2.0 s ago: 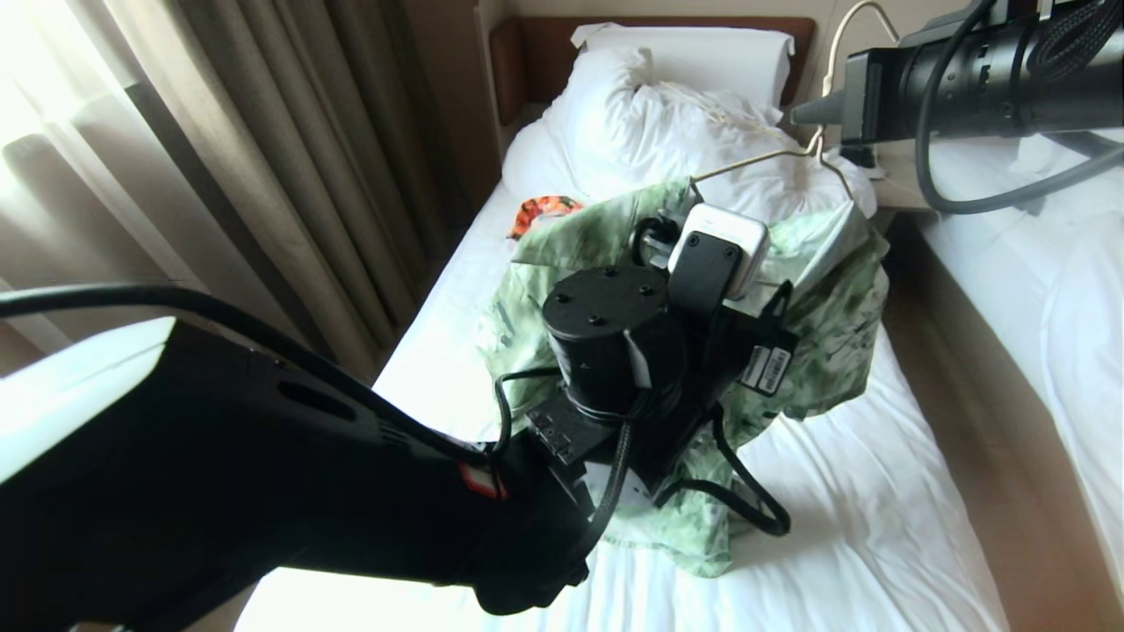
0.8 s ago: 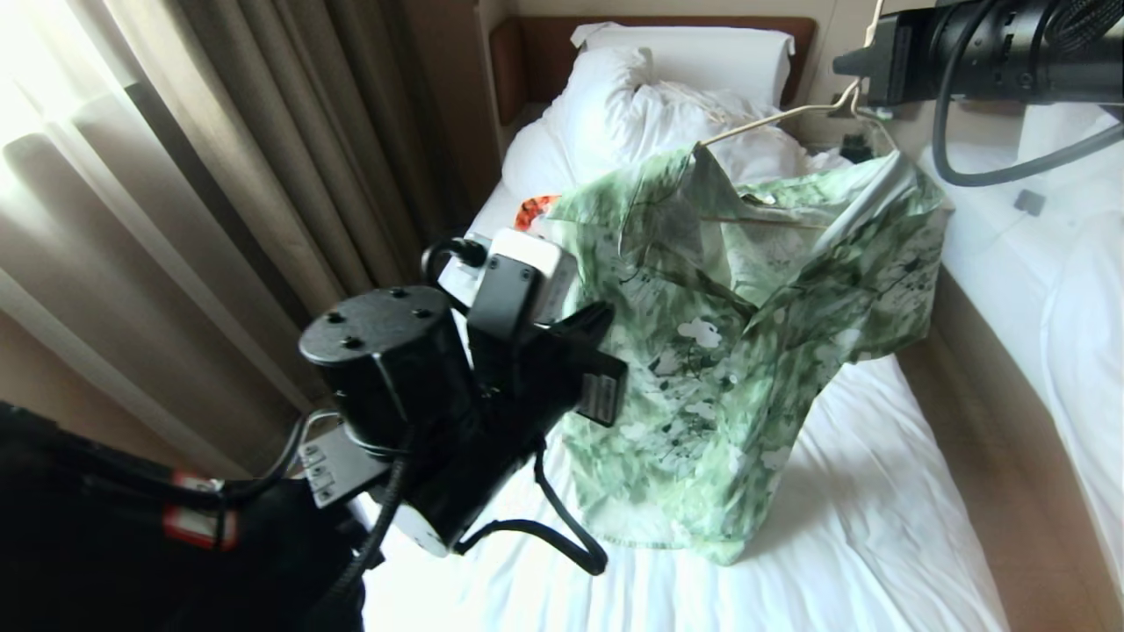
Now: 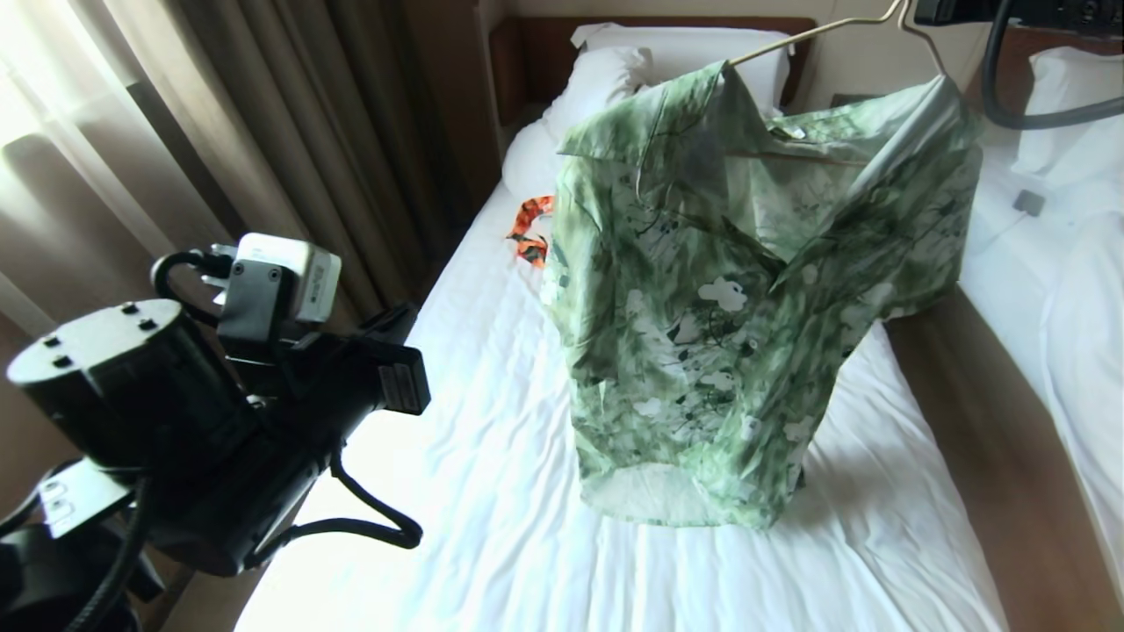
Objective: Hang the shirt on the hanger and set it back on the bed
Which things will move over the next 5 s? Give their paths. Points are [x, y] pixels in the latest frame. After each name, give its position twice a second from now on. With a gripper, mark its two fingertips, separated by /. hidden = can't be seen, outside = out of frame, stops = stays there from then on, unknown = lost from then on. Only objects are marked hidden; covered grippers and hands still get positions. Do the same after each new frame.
green floral shirt: [746, 277] [752, 237] [751, 219] [748, 221] [743, 249] [744, 283] [746, 304] [748, 305] [746, 312] [736, 320] [737, 327]
cream wire hanger: [818, 93] [834, 60] [838, 48] [837, 51] [825, 79] [806, 123] [792, 153] [790, 154] [780, 162] [758, 176] [756, 188]
robot's left gripper: [411, 314]/[413, 314] [342, 337]/[344, 337] [282, 347]/[284, 347] [273, 339]/[275, 339] [341, 304]/[344, 304] [563, 323]/[565, 324] [644, 311]/[694, 326] [628, 280]/[702, 293] [589, 255]/[674, 264] [579, 235]/[672, 239] [596, 237]/[648, 240]
robot's right gripper: outside outside outside outside outside [873, 24]/[877, 24] [853, 52]/[857, 52] [857, 59]/[861, 59] [844, 66]/[848, 66] [816, 83]/[819, 82] [803, 96]/[807, 96]

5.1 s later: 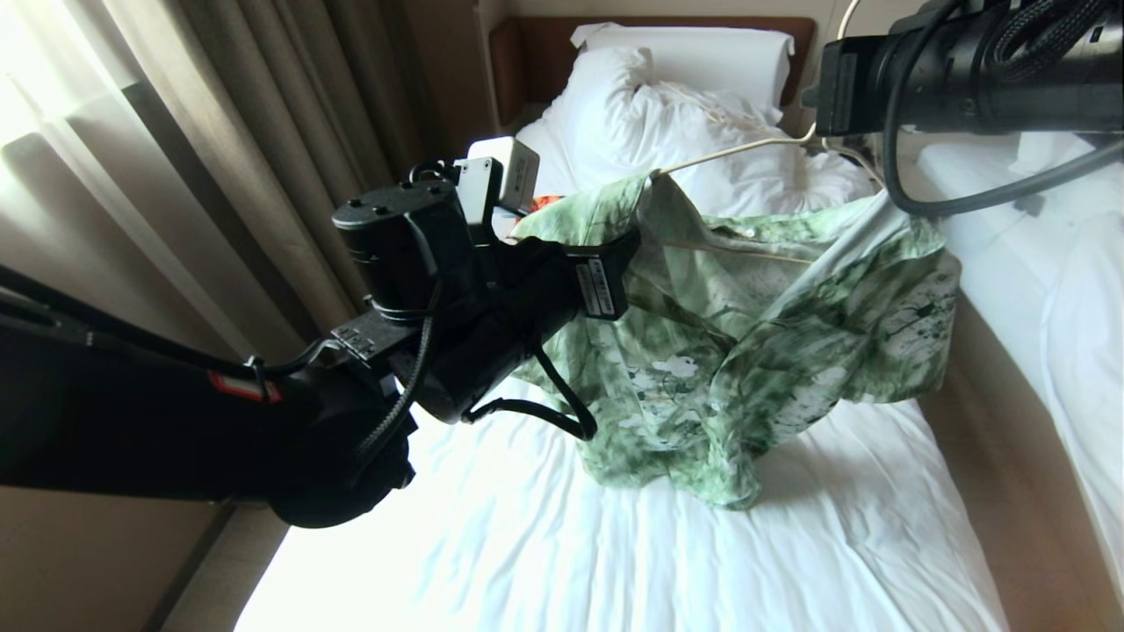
green floral shirt: [738, 328] [722, 319] [701, 308] [705, 306] [724, 316] [750, 349] [757, 398] [740, 438] stops
cream wire hanger: [757, 191] [774, 185] [789, 185] [801, 186] [793, 190] [774, 209] [754, 232] [749, 303] [755, 392] [746, 433] [745, 441]
robot's left gripper: [602, 239]/[642, 241] [608, 229]/[613, 229] [578, 192]/[581, 192] [569, 204]/[572, 205] [585, 250]/[588, 251] [554, 265]/[601, 272] [534, 253]/[535, 254] [520, 247]/[521, 248] [524, 243]/[525, 243] stops
robot's right gripper: [803, 101]/[806, 101] [826, 108]/[830, 107] [856, 112]/[860, 111] [868, 113]/[871, 112] [862, 112]/[865, 112] [837, 135]/[840, 134] [808, 169]/[811, 169] [794, 246]/[796, 246] [792, 343]/[795, 342] [776, 365]/[805, 356] [790, 370]/[822, 360]

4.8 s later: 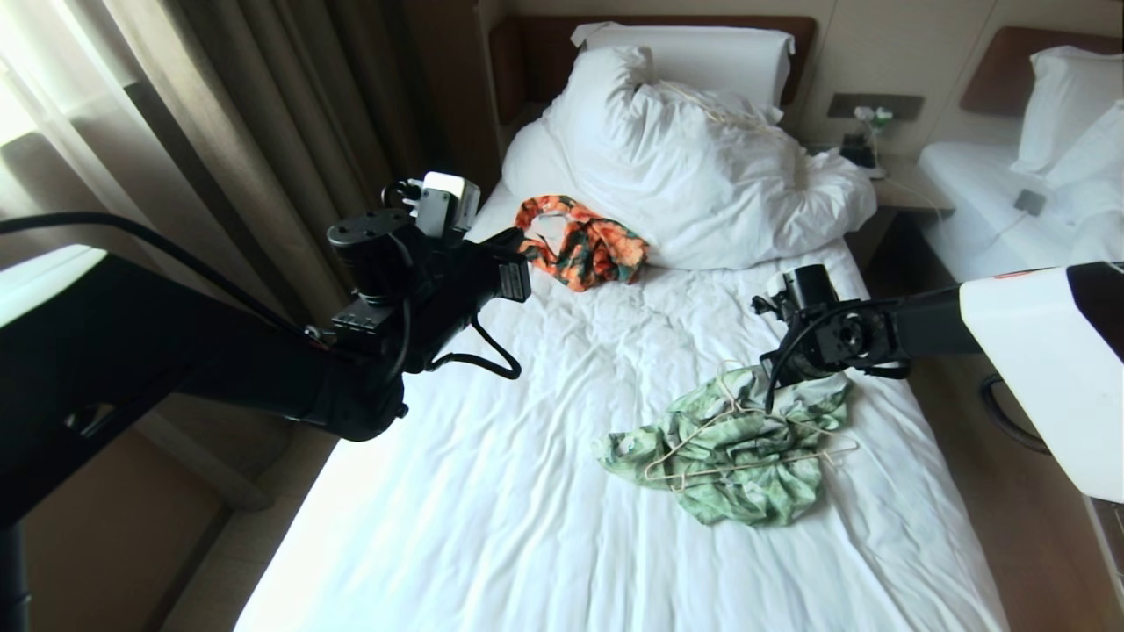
robot's left gripper: [521, 236]/[522, 236] [500, 245]/[502, 245] [394, 243]/[396, 243] [47, 260]/[50, 260] outside outside outside outside outside outside outside
robot's right gripper: [776, 372]/[819, 359] [825, 354]/[826, 353] [917, 329]/[918, 329] outside outside outside outside outside outside stops

